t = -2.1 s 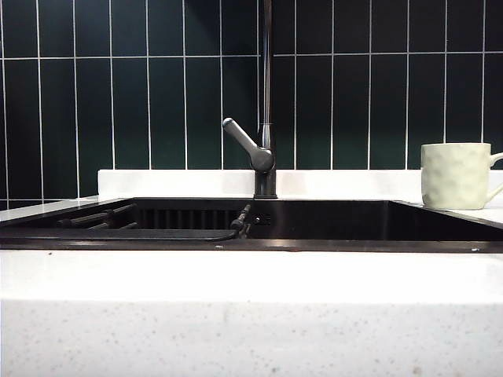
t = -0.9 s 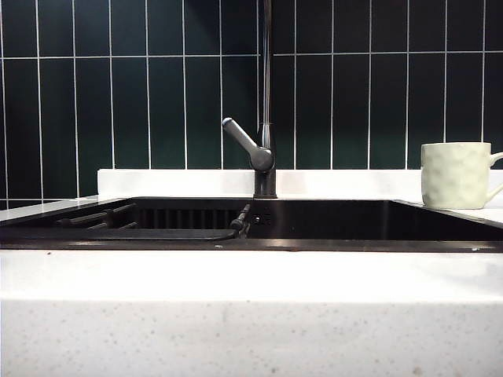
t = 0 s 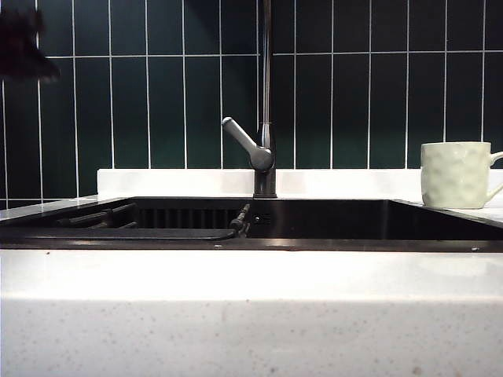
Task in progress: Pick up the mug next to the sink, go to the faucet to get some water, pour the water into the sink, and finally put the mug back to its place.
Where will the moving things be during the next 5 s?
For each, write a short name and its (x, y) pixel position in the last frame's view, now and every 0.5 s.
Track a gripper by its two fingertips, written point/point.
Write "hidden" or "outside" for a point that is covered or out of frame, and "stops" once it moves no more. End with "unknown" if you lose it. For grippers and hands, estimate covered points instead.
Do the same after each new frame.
left gripper: (60, 75)/(49, 79) (79, 102)/(66, 105) (102, 109)/(88, 112) (127, 123)/(113, 128) (140, 115)/(125, 119) (141, 117)/(127, 122) (141, 117)/(127, 122) (143, 118)/(129, 123) (145, 123)/(132, 127) (145, 128)/(132, 132) (145, 132)/(131, 137)

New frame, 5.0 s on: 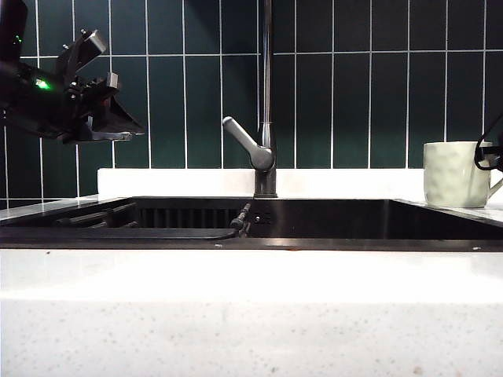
cream dimpled mug: (460, 174) (458, 174) (457, 158) (425, 110) (365, 77) (310, 57) (278, 41) (262, 34) (262, 38) (263, 42) (272, 58)
left gripper: (145, 132)/(131, 137) (146, 131)/(133, 136) (149, 121)/(138, 126) (159, 110)/(148, 116) (172, 119)/(162, 124) (192, 127)/(182, 133) (225, 122)/(217, 129) (229, 123)/(220, 130) (235, 119)/(225, 127) (240, 115)/(229, 124) (229, 118)/(219, 125)
right gripper: (490, 163)/(499, 160) (489, 161)/(495, 159) (485, 143)/(489, 141) (456, 99)/(460, 97) (399, 73)/(402, 70) (344, 59)/(347, 56) (311, 48)/(314, 44) (295, 42)/(297, 38) (295, 44)/(298, 40) (296, 45)/(298, 41) (303, 52)/(306, 48)

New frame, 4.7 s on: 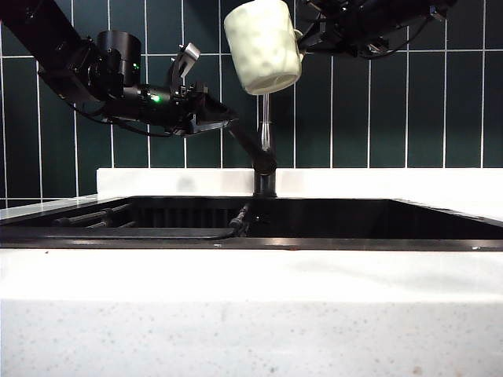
cream dimpled mug: (264, 46) (278, 66) (319, 105) (330, 116) (329, 116) (340, 114) (360, 125) (366, 121) (364, 112) (360, 113) (364, 118)
left gripper: (239, 115)/(228, 124) (221, 120)/(212, 126) (222, 118)/(215, 122) (228, 118)/(220, 123) (231, 119)/(222, 126) (212, 86)/(203, 91) (200, 40)/(191, 44) outside outside outside outside
right gripper: (297, 46)/(299, 42) (308, 56)/(311, 53) (341, 85)/(345, 82) (350, 93)/(354, 90) (349, 93)/(353, 90) (352, 86)/(357, 84) (354, 91)/(361, 93) (349, 85)/(358, 88) (345, 72)/(354, 76) (345, 72)/(353, 76) (368, 82)/(374, 83)

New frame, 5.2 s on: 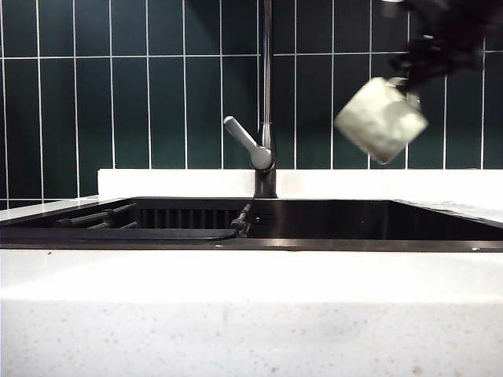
cream dimpled mug: (381, 119) (430, 149) (459, 164) (469, 170) (472, 173) (475, 175) stops
right gripper: (397, 89)/(402, 89) (460, 123)/(465, 123) (490, 139)/(495, 137) outside outside outside outside outside outside outside outside

